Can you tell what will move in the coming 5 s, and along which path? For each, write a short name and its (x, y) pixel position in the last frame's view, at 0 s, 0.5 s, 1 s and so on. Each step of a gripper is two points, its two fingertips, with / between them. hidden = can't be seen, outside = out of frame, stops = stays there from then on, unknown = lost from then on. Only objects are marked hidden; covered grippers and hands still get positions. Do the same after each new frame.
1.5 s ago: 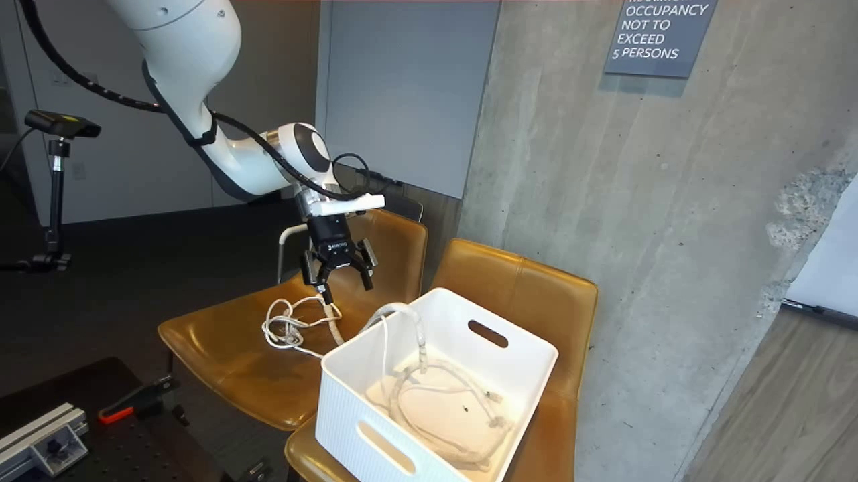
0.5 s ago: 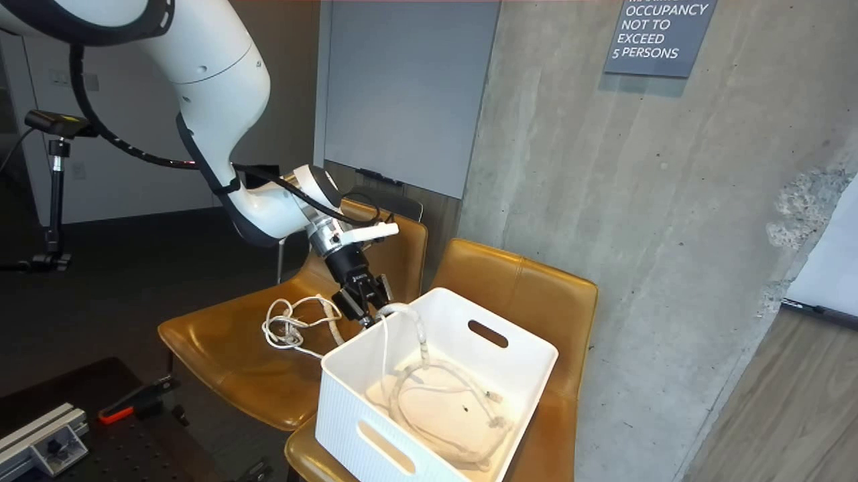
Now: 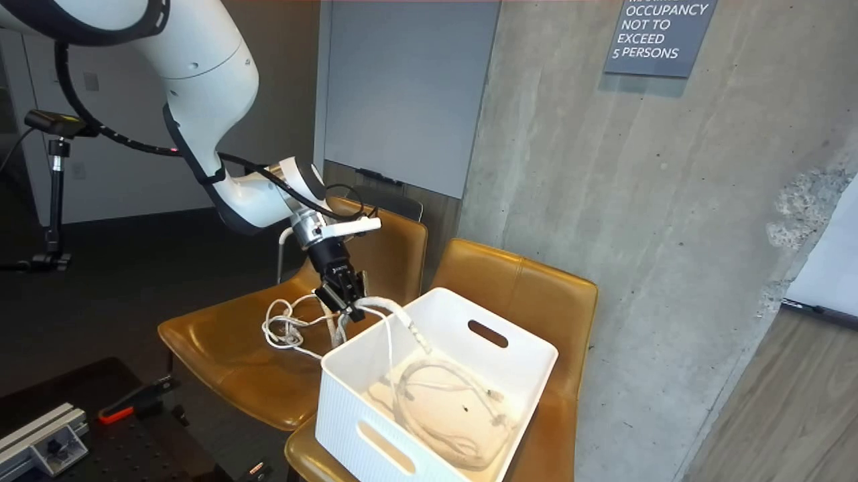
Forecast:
thick white rope: (371, 321) (317, 296) (263, 271) (252, 268) (250, 268) (251, 267) (293, 286) (320, 305) (328, 311) stops
thin white power cord: (339, 343) (326, 333) (313, 323) (307, 315) (305, 312) (304, 309) (312, 320) (322, 328) stops
gripper: (366, 319)/(363, 320) (304, 282)/(301, 283) (258, 245)/(255, 246) (249, 239)/(246, 240) (249, 235)/(245, 236) (242, 237)/(239, 238) (310, 262)/(307, 262) (337, 281)/(325, 282) (355, 261)/(325, 265) (377, 292)/(343, 300) (393, 319)/(364, 330)

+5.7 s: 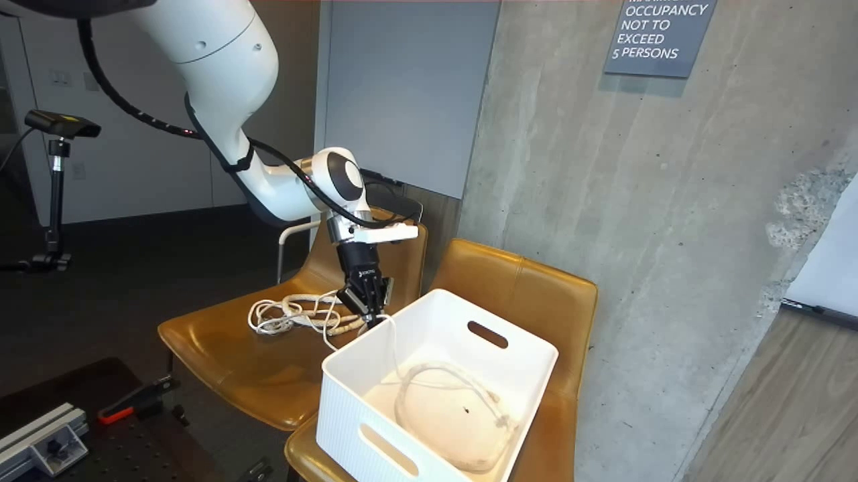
thin white power cord: (323, 333) (321, 326) (312, 311) (290, 309) stops
gripper: (382, 329)/(377, 331) (354, 302)/(353, 303) (291, 274)/(290, 275) (261, 267)/(260, 268) (274, 266)/(273, 266) (303, 253)/(283, 256) (339, 238)/(305, 245) (371, 252)/(336, 268) (373, 252)/(336, 268) (421, 273)/(387, 290) (472, 302)/(447, 321)

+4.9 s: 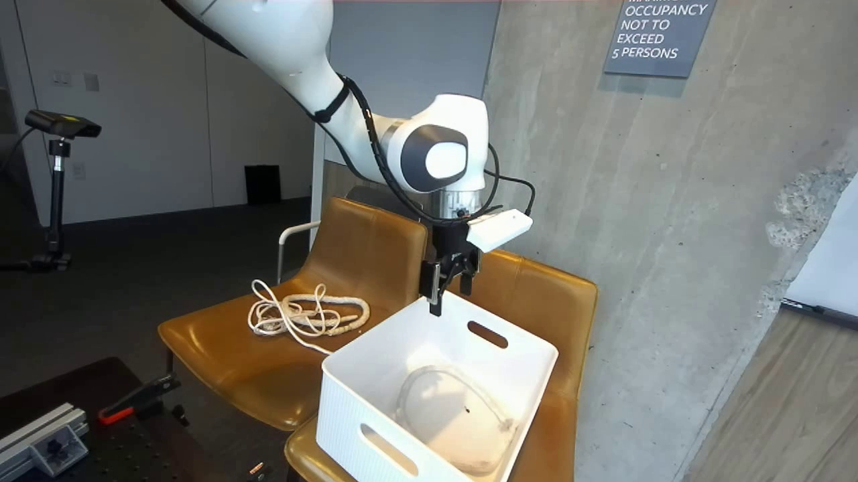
thick white rope: (454, 419) (454, 419) (454, 419) (454, 419) (454, 419) (454, 419) (459, 408) (461, 376) (444, 337) (427, 297) (362, 272)
gripper: (465, 295)/(438, 314) (497, 326)/(474, 346) (502, 354)/(480, 374) (490, 373)/(469, 392) (481, 391)/(462, 407) (478, 394)/(471, 401) (482, 388)/(479, 390) (498, 311)/(496, 313) (480, 243)/(478, 246) (425, 204)/(423, 206) (336, 188)/(335, 190)

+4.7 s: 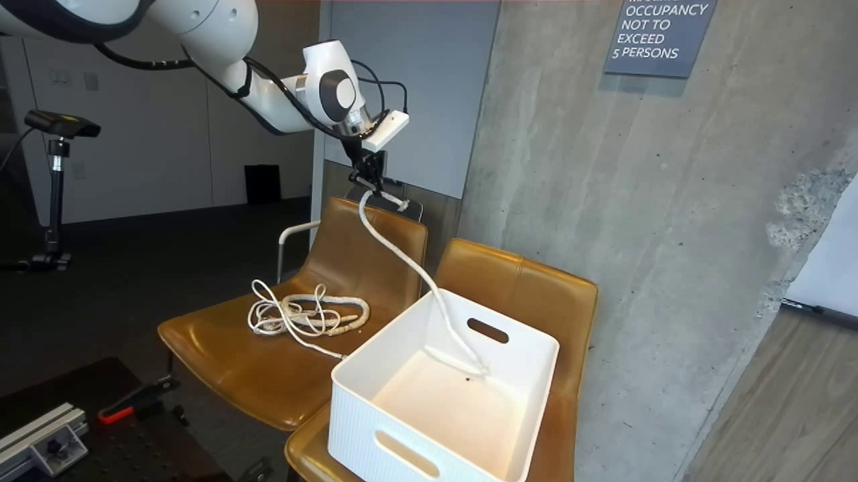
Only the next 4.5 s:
thick white rope: (420, 278) (311, 265) (266, 266) (256, 272) (271, 270) (289, 274) (298, 294) (286, 318) (279, 325) (279, 325)
gripper: (385, 194)/(383, 196) (293, 187)/(290, 189) (217, 203)/(214, 205) (231, 213)/(227, 215) (256, 227)/(253, 228) (335, 239)/(331, 241) (333, 287)/(329, 288) (331, 299)/(315, 305) (322, 263)/(293, 280) (323, 262)/(294, 279)

